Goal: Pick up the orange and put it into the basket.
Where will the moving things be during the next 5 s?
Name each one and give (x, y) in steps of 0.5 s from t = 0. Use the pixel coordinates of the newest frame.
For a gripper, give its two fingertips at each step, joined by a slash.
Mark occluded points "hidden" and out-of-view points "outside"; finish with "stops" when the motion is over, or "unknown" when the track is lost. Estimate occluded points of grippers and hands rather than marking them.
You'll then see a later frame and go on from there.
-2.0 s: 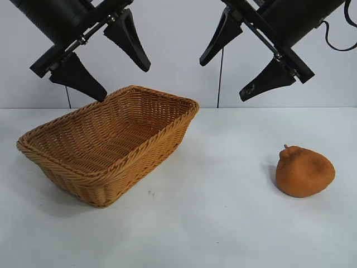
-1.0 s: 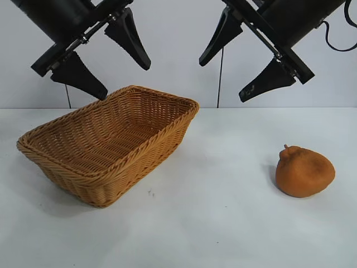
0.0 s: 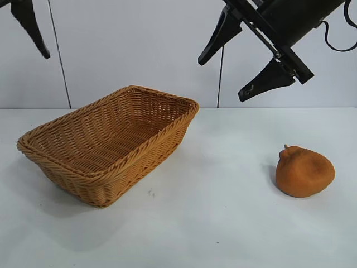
brown wicker basket: (109, 145) (109, 145) (109, 145) (109, 145) (118, 143) (130, 113) (140, 126) (150, 139) (155, 159) stops
robot's left gripper: outside/(37, 61) (19, 145)/(56, 119) (38, 171)/(69, 147) (48, 190)/(76, 167) (58, 186)/(62, 182) (60, 130)/(65, 127) (69, 131)/(73, 130) (71, 140)/(76, 139) (84, 161)/(89, 160) (71, 165)/(101, 157) (45, 94)/(77, 92)

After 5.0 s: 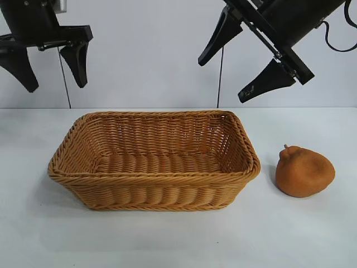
orange fruit with stem: (305, 171) (305, 171) (305, 171) (305, 171) (305, 171) (305, 171) (305, 171) (305, 171) (305, 171) (305, 168) (311, 139)
robot's left gripper: (43, 89)/(75, 87) outside/(25, 66) outside outside stops
robot's right gripper: (210, 79)/(235, 101) (210, 79)/(235, 101) (210, 78)/(235, 100) (210, 78)/(235, 100) (210, 78)/(235, 100) (210, 78)/(235, 100) (227, 94)/(254, 111) (285, 122)/(318, 126) (305, 137)/(339, 143) (298, 181)/(330, 187) (318, 174)/(318, 174)

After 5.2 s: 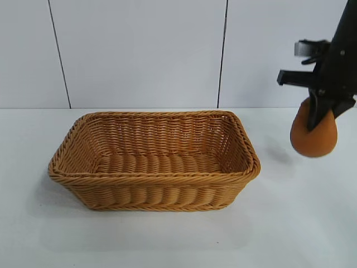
orange fruit with stem: (313, 128) (296, 75) (224, 72) (169, 96) (164, 140) (167, 166) stops
robot's right gripper: (319, 142)/(319, 142) (319, 79)/(319, 79) (223, 81)/(223, 81) (159, 117)/(159, 117) (156, 150)/(157, 150) (150, 146)/(185, 141) (142, 80)/(178, 78) (212, 71)/(245, 70) (303, 66)/(338, 67) (339, 99)/outside outside

